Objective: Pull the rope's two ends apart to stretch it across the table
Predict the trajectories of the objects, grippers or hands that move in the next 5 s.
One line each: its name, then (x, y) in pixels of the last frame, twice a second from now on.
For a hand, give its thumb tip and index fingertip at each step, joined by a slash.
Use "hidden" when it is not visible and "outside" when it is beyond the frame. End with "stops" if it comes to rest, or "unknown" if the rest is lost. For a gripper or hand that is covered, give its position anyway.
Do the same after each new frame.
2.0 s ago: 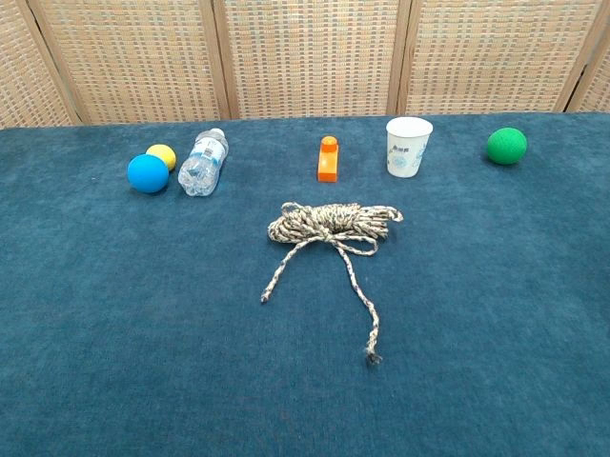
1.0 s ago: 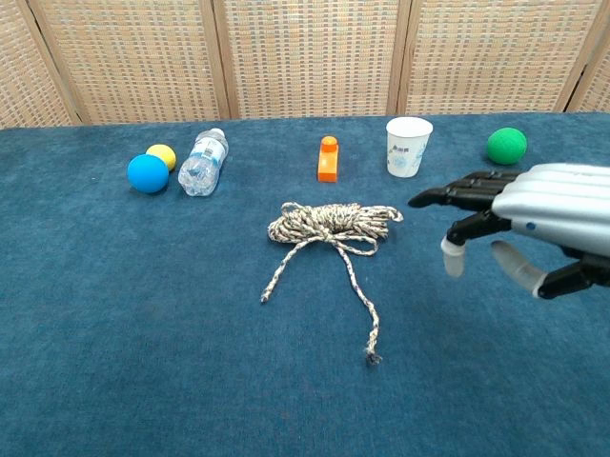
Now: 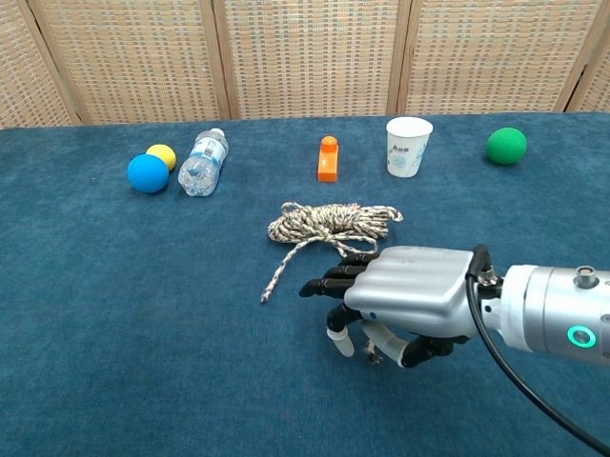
left robot hand: outside outside outside outside outside outside outside outside outside (124, 253)/(173, 191) (195, 263)/(236, 227)
right robot hand: (366, 326)/(348, 353) (412, 305)/(399, 328) (447, 273)/(427, 281) (436, 284)/(413, 266) (422, 296)/(404, 277) (418, 306)/(401, 289) (419, 303)/(410, 291) (416, 297)/(412, 290) (425, 274)/(421, 267) stops

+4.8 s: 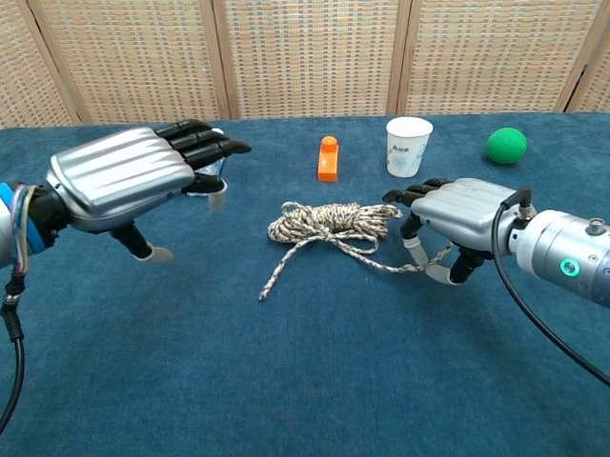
speckled rope bundle: (337, 229) (337, 229) (337, 229) (337, 229) (337, 229) (337, 229) (337, 229) (337, 229) (337, 231) (334, 227) (321, 217)
left robot hand: (170, 255)/(216, 208) (224, 272)/(258, 249) (247, 287)/(277, 274) (251, 293)/(280, 283) (258, 295)/(276, 288) (260, 298)/(272, 293) (260, 299)/(267, 295) (249, 286)/(254, 282) (205, 253)/(209, 248) (135, 214)/(137, 207) (86, 197)/(86, 190)
right robot hand: (427, 270)/(423, 264) (425, 273)/(420, 266) (423, 274)/(419, 267) (422, 273)/(418, 266) (424, 273)/(419, 267) (424, 273)/(420, 267) (425, 273)/(421, 267) (428, 270)/(425, 264) (444, 256)/(440, 250) (483, 224)/(478, 217) (528, 201)/(523, 194)

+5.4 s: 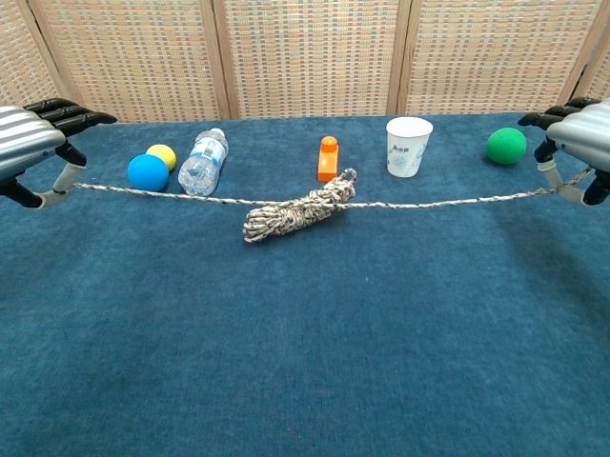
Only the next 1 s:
speckled rope bundle: (306, 208) (315, 224) (317, 228)
left robot hand: (63, 195)/(59, 189) (33, 172)/(60, 78) outside
right robot hand: (561, 191)/(558, 186) (579, 178)/(538, 84) outside

